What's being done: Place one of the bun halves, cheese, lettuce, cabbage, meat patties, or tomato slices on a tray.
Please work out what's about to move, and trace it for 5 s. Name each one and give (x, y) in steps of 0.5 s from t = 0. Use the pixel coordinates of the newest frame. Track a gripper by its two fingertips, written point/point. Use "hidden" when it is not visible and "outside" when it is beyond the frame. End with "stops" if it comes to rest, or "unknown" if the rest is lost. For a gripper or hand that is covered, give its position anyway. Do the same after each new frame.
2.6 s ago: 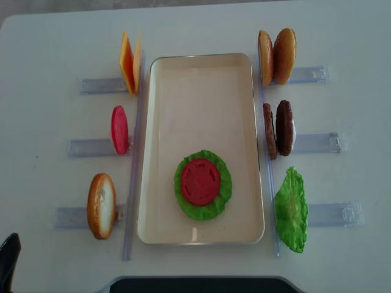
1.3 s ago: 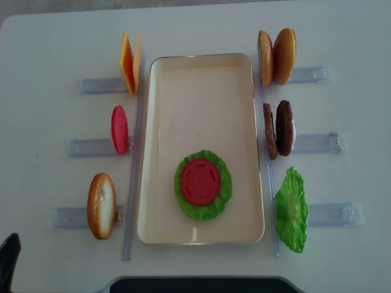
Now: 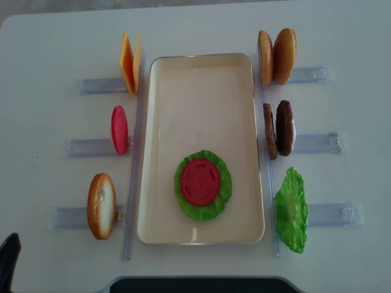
right gripper: outside (383, 76)/(390, 74) (375, 86)/(390, 84) (306, 101)/(349, 97) (257, 114)/(297, 107) (248, 120)/(287, 112) (247, 127)/(284, 118) (246, 131)/(283, 122) (245, 132)/(281, 123) (246, 134)/(280, 127) (250, 134)/(277, 128)

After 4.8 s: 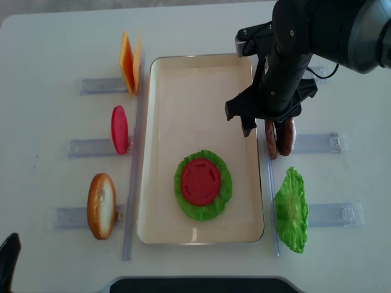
brown meat patty: (270, 131) (271, 132) (273, 134) (271, 114) (274, 101) (280, 94) (288, 114) (289, 140) (263, 153) (217, 146) (218, 147)
right gripper: (246, 136)/(279, 129) (259, 132)/(274, 128) (265, 133)/(275, 129) (264, 112)/(275, 108) (268, 97)/(279, 93) (273, 89)/(285, 85) (281, 108)/(293, 107) (280, 133)/(292, 135) (257, 146)/(268, 150) (220, 136)/(229, 140) (224, 136)/(232, 140)

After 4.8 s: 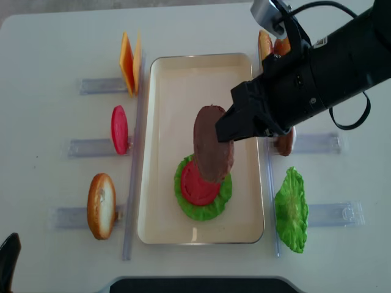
brown meat patty: (213, 144) (216, 150) (211, 156) (208, 159) (204, 161) (200, 162) (196, 165) (191, 172) (193, 173) (194, 174) (195, 176)
right gripper: (217, 133)/(226, 137) (221, 139)/(229, 143) (216, 144)/(224, 149) (213, 148)/(221, 153) (209, 150)/(217, 155) (205, 152)/(213, 156) (201, 155)/(209, 160) (196, 161)/(204, 166) (198, 161)/(207, 166) (200, 162)/(209, 167) (202, 164)/(210, 169)

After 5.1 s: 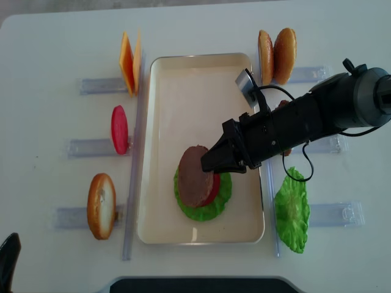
brown meat patty: (195, 176) (198, 174) (199, 173) (201, 174) (203, 176) stops
right gripper: (202, 164)/(210, 169) (204, 161)/(213, 166) (205, 160)/(213, 165) (201, 155)/(219, 166) (200, 156)/(225, 172) (201, 159)/(226, 173) (202, 159)/(227, 169) (206, 157)/(234, 164) (236, 103)/(274, 92) (288, 36)/(334, 22) (318, 21)/(366, 12)

